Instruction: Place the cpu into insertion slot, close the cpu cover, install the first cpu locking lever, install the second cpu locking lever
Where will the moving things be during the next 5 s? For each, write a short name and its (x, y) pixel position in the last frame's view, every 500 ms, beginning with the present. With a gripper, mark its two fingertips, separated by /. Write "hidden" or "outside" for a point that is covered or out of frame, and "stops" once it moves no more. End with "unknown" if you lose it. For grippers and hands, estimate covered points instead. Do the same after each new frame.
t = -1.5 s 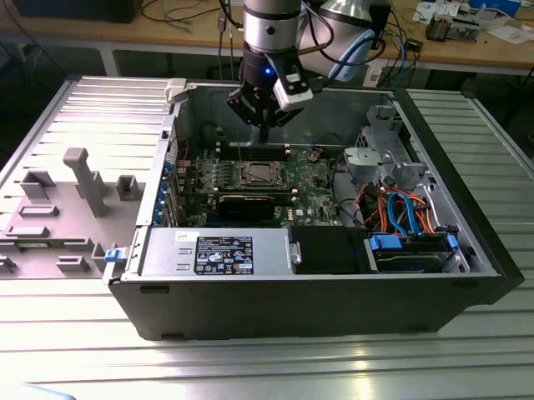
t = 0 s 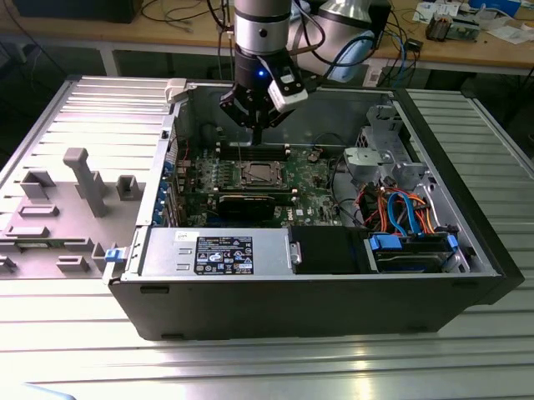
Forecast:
gripper: (258, 143)/(258, 143) (253, 143)/(252, 143) (246, 143)/(246, 143) (243, 144)/(242, 144) (232, 146)/(231, 146) (231, 145)/(230, 145) (231, 142)/(230, 142) (231, 140)/(231, 140) (234, 140)/(234, 140) stops

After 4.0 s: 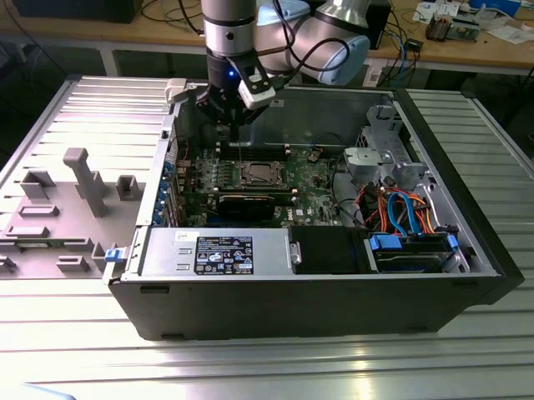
metal CPU locking lever: (239, 148) (240, 148) (241, 148) (241, 148) (243, 148) (250, 150) (257, 153) stops
gripper: (234, 140)/(234, 140) (236, 140)/(236, 140) (236, 140)/(236, 140) (237, 140)/(236, 140) (238, 141)/(238, 141) (243, 142)/(242, 142) (252, 148)/(251, 148) stops

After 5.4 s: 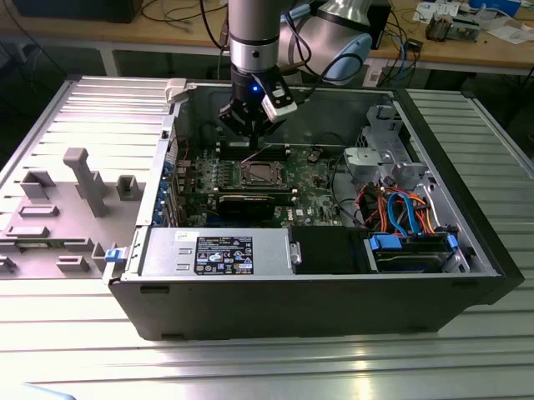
gripper: (254, 150)/(253, 150) (254, 150)/(254, 150) (255, 150)/(254, 150) (256, 151)/(255, 151) (257, 151)/(257, 152) (261, 153)/(261, 153) (264, 154)/(264, 154) (266, 155)/(266, 155) stops

